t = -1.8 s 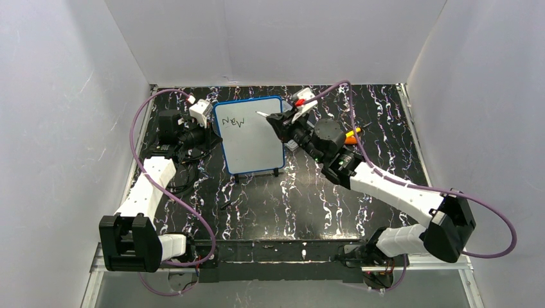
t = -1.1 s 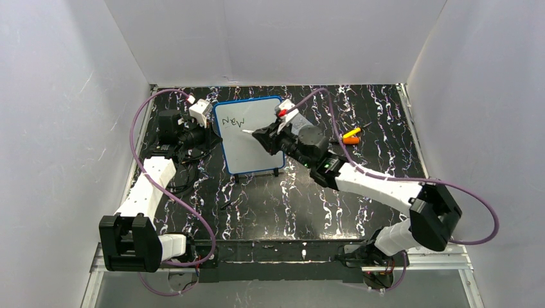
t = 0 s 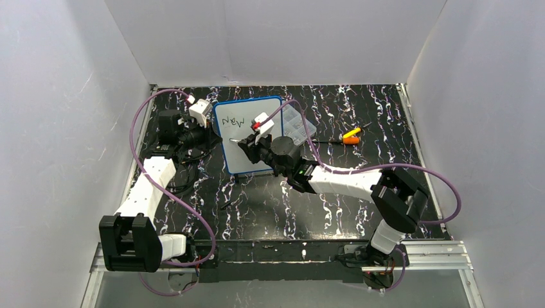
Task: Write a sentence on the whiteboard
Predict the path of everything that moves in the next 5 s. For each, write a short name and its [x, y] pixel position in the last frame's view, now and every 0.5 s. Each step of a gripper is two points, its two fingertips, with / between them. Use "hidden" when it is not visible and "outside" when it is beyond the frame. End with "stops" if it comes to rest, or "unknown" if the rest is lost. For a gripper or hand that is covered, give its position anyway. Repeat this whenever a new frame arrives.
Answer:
white marker pen: [240, 143] [241, 145] [242, 146] [245, 139] [245, 139] [245, 142] [247, 146] [248, 146] [250, 148] [253, 141] [253, 142]
robot's right gripper: [240, 141]/[242, 140] [240, 143]/[242, 141] [242, 144]/[244, 143] [244, 138]/[246, 136] [245, 137]/[247, 135] [245, 140]/[247, 138] [247, 145]/[249, 143] [247, 142]/[250, 141] [251, 146]/[253, 145] [252, 140]/[254, 138] [252, 141]/[255, 140]

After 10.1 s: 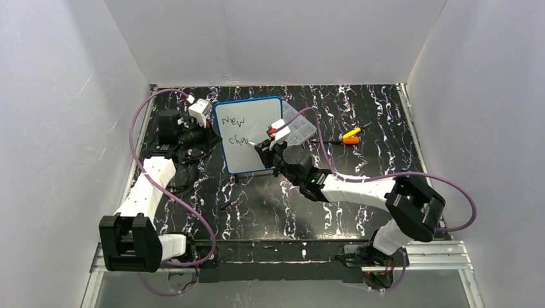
white marker pen: [256, 146] [256, 142] [260, 146] [263, 141] [265, 141] [263, 142] [262, 144] [264, 145] [267, 145] stops
robot's right gripper: [256, 144]/[258, 143] [256, 140]/[258, 139] [261, 145]/[263, 144] [263, 140]/[266, 139] [264, 140]/[266, 139] [263, 141]/[265, 140] [263, 143]/[265, 142] [264, 144]/[266, 143] [267, 144]/[269, 143] stops

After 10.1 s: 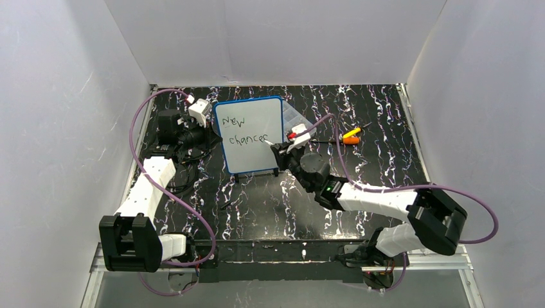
white marker pen: [272, 145] [279, 140] [280, 140] [282, 141] [284, 141] [286, 140] [284, 140] [282, 144] [282, 147] [284, 141] [283, 141]
robot's right gripper: [273, 144]/[275, 143] [279, 138]/[282, 138] [280, 140]/[283, 139] [283, 139]/[285, 138] [286, 141]/[288, 140] [286, 138]/[288, 138] [284, 138]/[287, 137] [281, 144]/[284, 143] [282, 146]/[284, 145] [284, 140]/[286, 139] [283, 140]/[286, 139]

